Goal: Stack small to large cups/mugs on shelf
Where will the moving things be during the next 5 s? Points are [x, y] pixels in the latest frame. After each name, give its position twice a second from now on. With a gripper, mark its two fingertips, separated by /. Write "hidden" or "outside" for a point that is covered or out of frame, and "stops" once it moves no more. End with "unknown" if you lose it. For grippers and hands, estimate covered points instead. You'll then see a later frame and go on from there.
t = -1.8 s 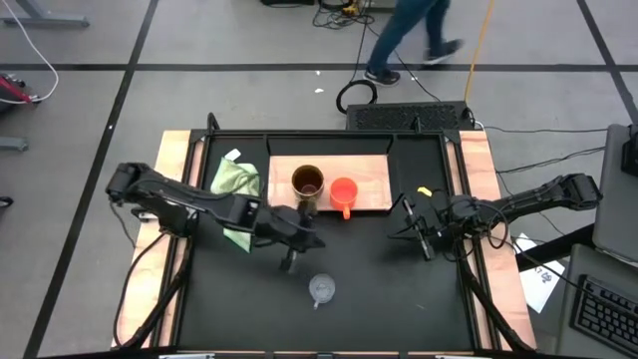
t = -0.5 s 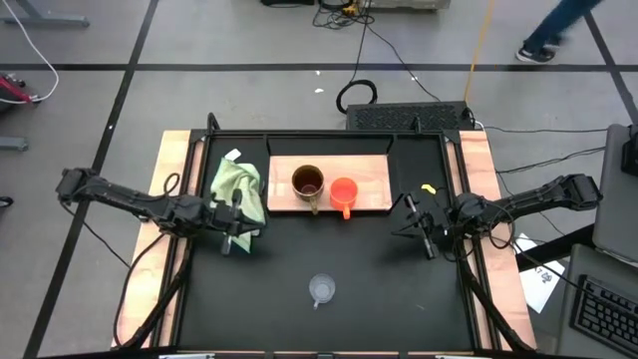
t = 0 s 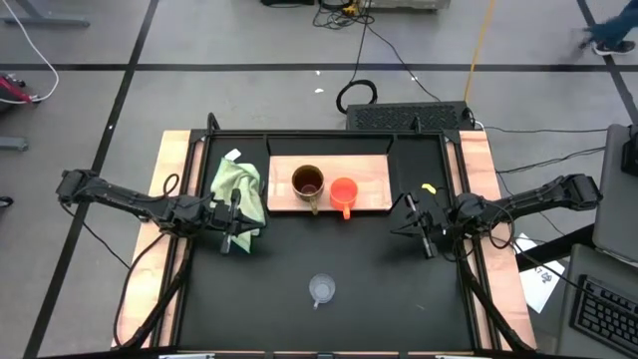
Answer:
right gripper: [391, 233]/[390, 231] [380, 243]/[379, 240] [349, 259]/[347, 256] [330, 270]/[328, 268] [324, 280]/[322, 278] [326, 284]/[321, 277] [330, 281]/[323, 275] [331, 279]/[324, 276] stops

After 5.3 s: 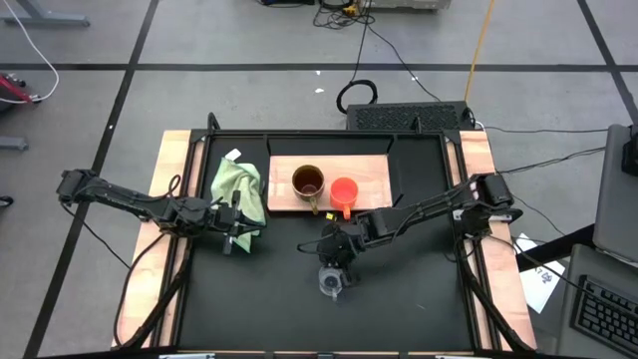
clear plastic cup: [331, 281] [344, 272] [357, 264] [364, 259] [372, 249] [378, 222] [378, 208] [375, 202] [372, 197] stops
right gripper: [334, 277]/[330, 274] [345, 264]/[341, 260] [355, 252]/[352, 248] [363, 246]/[361, 242] [371, 235]/[369, 232] [378, 210]/[376, 207] [377, 197]/[374, 194] [374, 191]/[371, 188] [371, 185]/[368, 182] [372, 181]/[368, 177] [371, 179]/[367, 177]

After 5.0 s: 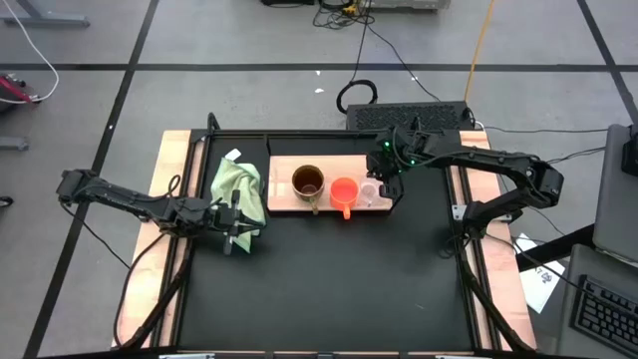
right gripper: [371, 179]/[367, 177] [371, 178]/[365, 176] [372, 179]/[366, 177] [373, 180]/[368, 177] [374, 181]/[368, 178] [373, 181]/[367, 178] [374, 181]/[366, 177] [378, 176]/[368, 171] [384, 184]/[377, 179] [388, 198]/[384, 195] [391, 209]/[389, 206]

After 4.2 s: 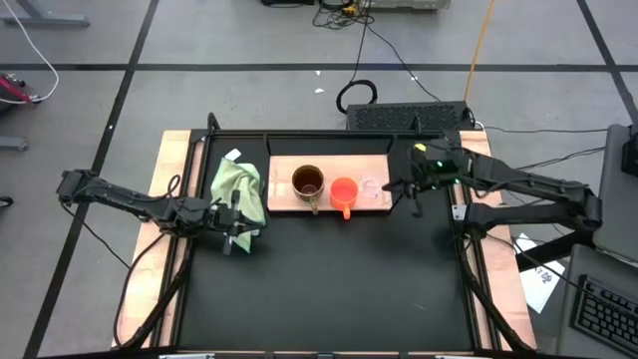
left gripper: [266, 227]/[266, 224] [263, 226]/[263, 223] [260, 225]/[260, 222] [257, 225]/[257, 222] [258, 226]/[258, 223] [258, 225]/[258, 222] [259, 219]/[259, 216] [260, 212]/[260, 209] [257, 214]/[257, 211] [256, 217]/[256, 214] [255, 219]/[255, 216]
right gripper: [387, 191]/[382, 187] [390, 202]/[386, 199] [392, 214]/[390, 211] [395, 222]/[394, 220] [394, 220]/[394, 218] stops

